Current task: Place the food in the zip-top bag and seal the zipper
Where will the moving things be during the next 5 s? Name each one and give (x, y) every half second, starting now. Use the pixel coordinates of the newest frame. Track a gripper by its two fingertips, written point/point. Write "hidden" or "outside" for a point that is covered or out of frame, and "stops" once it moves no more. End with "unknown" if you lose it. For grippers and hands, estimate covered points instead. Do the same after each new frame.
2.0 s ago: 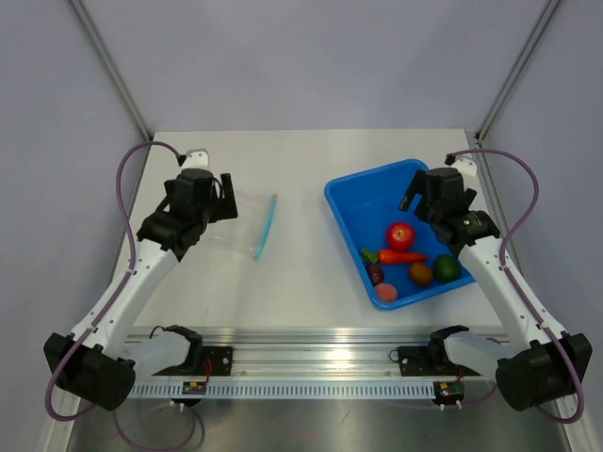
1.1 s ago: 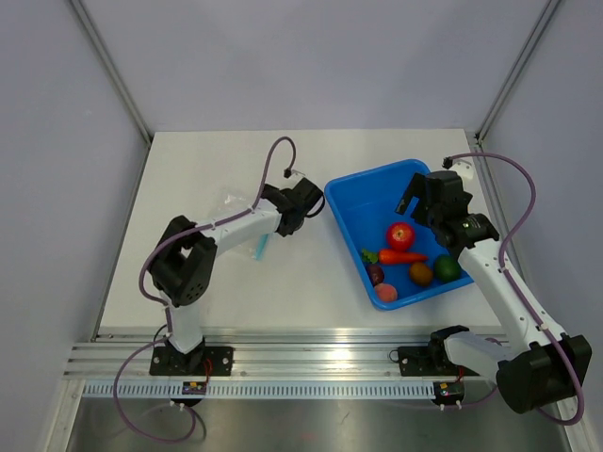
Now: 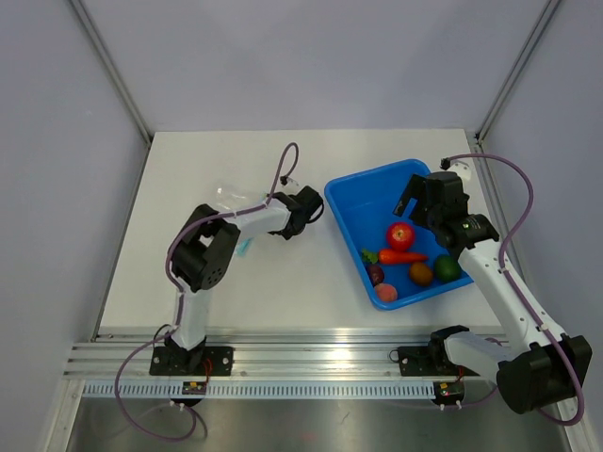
clear zip-top bag: (237, 218) (236, 218) (236, 216) (235, 214) (234, 213) (237, 208) (267, 203) (289, 218) (291, 216) (287, 219) (289, 221)
robot's left gripper: (253, 222)/(253, 222) (258, 189)/(272, 191) (245, 223)/(262, 232) (242, 221)/(254, 228) (238, 219)/(246, 225) (241, 212)/(241, 212) (269, 193)/(269, 193) (285, 209)/(285, 209) (286, 210)/(286, 210) (271, 215)/(272, 214) (281, 217)/(281, 217)
robot's right gripper: (400, 204)/(431, 217) (365, 195)/(394, 202) (364, 201)/(392, 210) (364, 205)/(392, 214) (363, 208)/(391, 217) (362, 210)/(389, 219) (312, 201)/(340, 203) (293, 203)/(319, 206) (300, 203)/(304, 204) (309, 211)/(309, 211) (310, 212)/(310, 212)

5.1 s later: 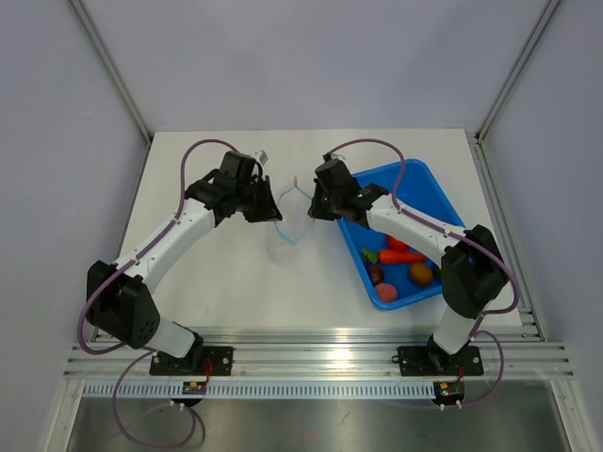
clear zip-top bag: (289, 221) (298, 220) (293, 224) (296, 219) (297, 219) (297, 219) (300, 221) (306, 224) (312, 229) (312, 232) (308, 234)
red tomato: (400, 235) (400, 235) (400, 235) (400, 235) (405, 224) (405, 223) (388, 213) (364, 198) (340, 198) (333, 206) (333, 215)
robot's left gripper: (281, 217)/(281, 217) (286, 216)/(286, 216) (283, 217)/(283, 217) (289, 211)/(289, 211) (291, 214)/(291, 214) (291, 215)/(291, 215) (292, 216)/(292, 216) (302, 218)/(302, 218) (315, 221)/(315, 221) (313, 221)/(313, 221) (320, 218)/(320, 218)
robot's right gripper: (311, 212)/(311, 212) (310, 208)/(328, 210) (360, 202)/(384, 208) (395, 236)/(424, 248) (386, 225)/(414, 236) (394, 216)/(421, 227) (398, 216)/(423, 226) (367, 183)/(393, 192) (324, 192)/(347, 200) (319, 208)/(342, 216) (321, 209)/(346, 216)

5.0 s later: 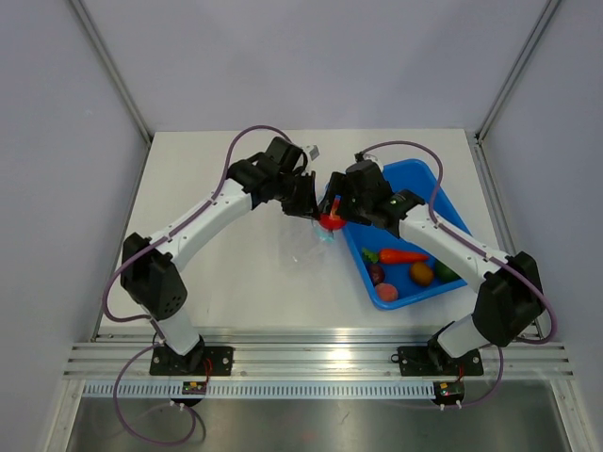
clear zip-top bag: (308, 234) (321, 227) (331, 219) (328, 225) (321, 229) (321, 227) (325, 228) (327, 226) (324, 228) (318, 231) (311, 231)
red tomato: (333, 216) (348, 208) (356, 201) (351, 203) (355, 216) (372, 224) (399, 228) (401, 232) (400, 236) stops
robot's left gripper: (320, 217)/(320, 217) (334, 208)/(334, 208) (343, 208)/(343, 208) (338, 213)/(338, 213) (338, 216)/(338, 216) (340, 211)/(340, 211) (332, 218)/(332, 218) (330, 218)/(330, 218) (330, 218)/(330, 218) (317, 221)/(317, 221) (295, 218)/(295, 218)
robot's right gripper: (321, 208)/(347, 215) (337, 199)/(366, 204) (344, 199)/(373, 203) (337, 193)/(365, 199) (337, 203)/(363, 209) (362, 214)/(390, 221) (386, 225)/(413, 235) (359, 201)/(387, 209) (334, 212)/(355, 215) (342, 219)/(343, 219) (345, 222)/(345, 222)

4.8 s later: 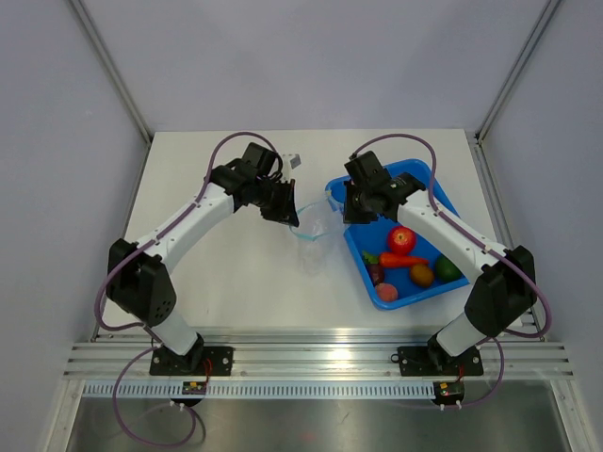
clear zip-top bag: (315, 231) (306, 231) (305, 234) (306, 236) (302, 232) (301, 233) (301, 233) (301, 231) (311, 234) stops
red tomato: (401, 240) (401, 240) (401, 240) (401, 240) (402, 239) (402, 239) (401, 237) (365, 206) (332, 200) (328, 217) (330, 230)
robot's left gripper: (299, 224)/(299, 224) (292, 216)/(292, 216) (297, 226)/(297, 226) (296, 230)/(296, 230) (295, 226)/(295, 226) (295, 228)/(295, 228) (294, 228)/(294, 228) (296, 225)/(296, 225) (311, 227)/(311, 227) (310, 226)/(310, 226) (318, 225)/(318, 225)
robot's right gripper: (346, 221)/(346, 221) (338, 223)/(338, 223) (327, 224)/(340, 225) (326, 218)/(343, 219) (373, 200)/(403, 208) (394, 232)/(423, 243) (392, 231)/(413, 239) (369, 196)/(391, 202) (322, 195)/(342, 199) (320, 212)/(341, 217) (321, 225)/(346, 229)

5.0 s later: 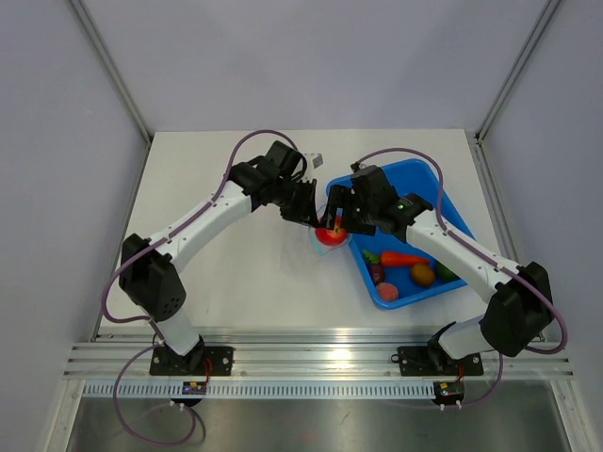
clear zip-top bag: (314, 237) (317, 234) (312, 230) (309, 226) (309, 226) (307, 228) (305, 228) stops
red tomato: (331, 231) (315, 238) (313, 232) (309, 226) (310, 226) (308, 229) (306, 230) (304, 229) stops
orange carrot: (397, 259) (397, 259) (397, 258) (399, 241) (399, 227) (399, 230) stops
dark purple plum: (376, 273) (376, 273) (376, 273) (376, 273) (376, 273) (376, 273) (373, 268) (358, 236) (354, 224) stops
robot's left gripper: (318, 225)/(318, 225) (317, 224)/(317, 224) (310, 216)/(310, 216) (306, 212)/(306, 212) (304, 211)/(304, 211) (302, 212)/(302, 212) (301, 214)/(301, 214) stops
robot's right gripper: (321, 225)/(347, 229) (356, 211)/(382, 214) (385, 256)/(413, 253) (390, 261)/(403, 259) (386, 239)/(403, 238) (384, 245)/(407, 250) (383, 274)/(393, 276) (382, 226)/(395, 229) (419, 241)/(442, 253) (432, 266)/(451, 288) (429, 287)/(433, 294)

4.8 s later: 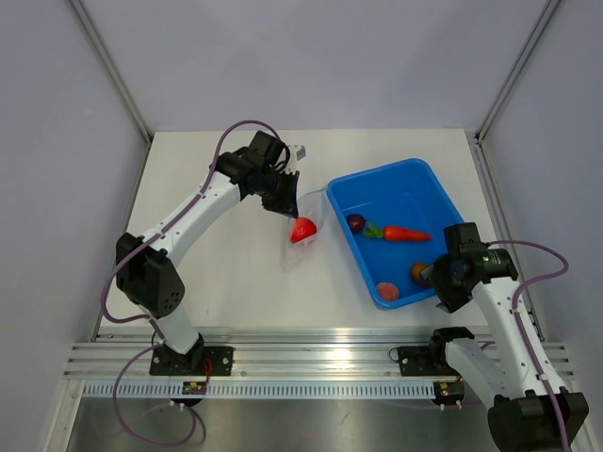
orange carrot: (399, 234) (399, 228) (392, 220) (379, 210) (379, 194) (390, 180) (393, 176) stops
dark purple plum: (355, 223) (352, 221) (349, 217) (347, 213) (354, 197) (365, 180) (368, 174) stops
pink-orange peach: (387, 292) (401, 281) (393, 264) (372, 242) (364, 217) (371, 200) (373, 195) (373, 195) (373, 196) (375, 197) (389, 189)
brown kiwi: (422, 274) (425, 258) (416, 240) (398, 221) (394, 202) (404, 190) (407, 186) (407, 186) hidden hidden (410, 188)
green lime: hidden (449, 236) (436, 224) (414, 204) (412, 187) (426, 180) (430, 178) hidden hidden hidden hidden
blue plastic bin: (403, 234) (401, 228) (402, 226) (404, 225) (410, 216) (414, 204) stops
robot's left gripper: (297, 215)/(297, 215) (297, 215)/(297, 215) (295, 219)/(295, 219) (295, 218)/(295, 218) (294, 217)/(294, 217) (293, 215)/(293, 215) (293, 215)/(293, 215) (298, 203)/(298, 203) stops
robot's right gripper: (423, 283)/(438, 304) (440, 271)/(442, 275) (456, 230)/(459, 233) (454, 250)/(457, 254) (436, 272)/(437, 277) (417, 248)/(418, 262) (426, 218)/(438, 233) (384, 184)/(405, 199) (369, 183)/(388, 199) (370, 188)/(382, 200) (387, 178)/(401, 190)

